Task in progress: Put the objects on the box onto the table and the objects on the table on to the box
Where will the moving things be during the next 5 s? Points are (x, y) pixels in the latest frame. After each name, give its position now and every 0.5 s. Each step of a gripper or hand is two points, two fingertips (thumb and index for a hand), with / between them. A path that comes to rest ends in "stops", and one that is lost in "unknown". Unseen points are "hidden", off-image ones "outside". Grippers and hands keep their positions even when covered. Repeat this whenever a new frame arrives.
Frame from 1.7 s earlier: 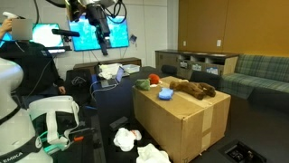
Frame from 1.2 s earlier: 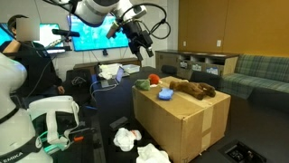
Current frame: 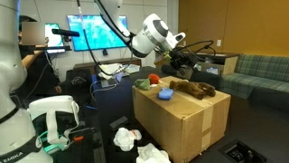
brown plush animal: (192, 89) (192, 89) (191, 89) (190, 90) (188, 89) (183, 84) (182, 73) (169, 88) (157, 103) (153, 121) (161, 140)
hand on the left: (45, 39)/(48, 40) (45, 48)/(48, 50) (43, 51)/(46, 54) (41, 50)/(44, 52) (36, 43)/(39, 45) outside (8, 25)/(12, 27) outside outside outside outside
gripper: (197, 72)/(185, 75) (202, 82)/(191, 84) (200, 86)/(190, 88) (194, 90)/(188, 90) (192, 90)/(190, 90) (187, 82)/(186, 82) (183, 70)/(182, 70) (174, 78)/(173, 78) (160, 100)/(160, 99) (154, 118)/(154, 118) (164, 140)/(164, 139)

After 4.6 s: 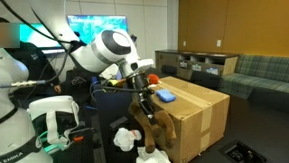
brown plush animal: (153, 125) (163, 144) (171, 155) (177, 160) (178, 161) hidden hidden hidden hidden hidden hidden
gripper: (155, 122)/(155, 122) (168, 145)/(168, 144) outside outside outside outside outside outside/(162, 158) (152, 161)/(149, 146) (148, 161)/(144, 146) outside/(146, 150)

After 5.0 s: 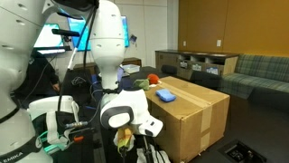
brown plush animal: hidden hidden hidden hidden hidden hidden (190, 161) (187, 161) (184, 161) (180, 161) (179, 161)
white towel: (153, 156) (153, 156) (153, 157) (153, 158) (155, 158) (162, 155) (166, 148) (167, 138) (170, 120) (174, 102) (177, 89)
gripper: outside/(146, 150) outside/(144, 156) outside/(140, 161) outside/(141, 161) outside (159, 157)/(158, 156) (165, 140)/(164, 138) (163, 129)/(162, 128) (162, 116)/(161, 115) (167, 93)/(166, 93) (174, 73)/(173, 74)

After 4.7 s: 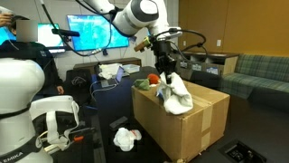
white towel: (175, 94) (180, 86) (184, 79) (191, 75) (197, 74) (196, 78) (196, 80) (195, 85) stops
folded blue cloth: (166, 93) (169, 90) (171, 91) stops
hand on the left: (8, 14)/(12, 16) (17, 13)/(21, 16) (24, 13)/(29, 15) (32, 16)/(36, 18) (42, 23)/(47, 26) (49, 29)/(53, 33) (45, 28)/(49, 31) (36, 25)/(39, 27) outside outside outside
gripper: (170, 83)/(168, 83) (176, 67)/(175, 67) (179, 59)/(178, 59) (188, 53)/(186, 53) (191, 55)/(189, 56) (189, 63)/(188, 63) (189, 68)/(188, 68) (187, 68)/(181, 68) (184, 65)/(173, 66) (174, 75)/(164, 75) (166, 84)/(157, 82)

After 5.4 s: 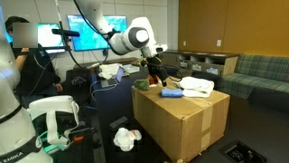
folded blue cloth: (172, 93) (172, 93) (172, 93) (172, 93) (173, 93) (175, 92) (176, 90) (170, 83) (159, 78) (145, 77) (132, 85)
hand on the left: (24, 48)/(28, 50) (34, 50)/(39, 52) (35, 51)/(40, 53) (35, 52)/(40, 55) (31, 54)/(36, 56) (24, 49)/(29, 50) (24, 46)/(29, 48) (18, 40)/(22, 42) (11, 33)/(15, 35) (9, 35)/(13, 37) (8, 45)/(12, 48)
gripper: (165, 86)/(157, 83) (165, 88)/(158, 84) (167, 91)/(160, 87) (171, 94)/(164, 90) (173, 97)/(166, 92) (174, 97)/(169, 94) (173, 95)/(172, 95) (170, 90)/(169, 90) (155, 83)/(154, 83) (142, 83)/(141, 83) (127, 92)/(126, 91)

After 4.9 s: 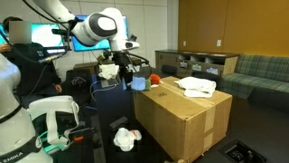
folded blue cloth: (134, 83) (119, 93) (119, 101) (131, 122) (139, 135) (138, 146) (140, 155) (138, 160) stops
hand on the left: (7, 44)/(11, 47) (10, 49)/(14, 51) (16, 60)/(20, 62) outside outside outside outside outside (24, 66)/(27, 69) (25, 69)/(28, 72) (25, 72)/(28, 74)
gripper: (130, 90)/(129, 90) (113, 100)/(112, 99) (114, 108)/(113, 108) (125, 128)/(124, 127) (133, 141)/(132, 140) (131, 152)/(130, 150) (136, 155)/(133, 149) (143, 150)/(136, 140) (136, 134)/(129, 125) (130, 126)/(123, 119) (129, 128)/(122, 120)

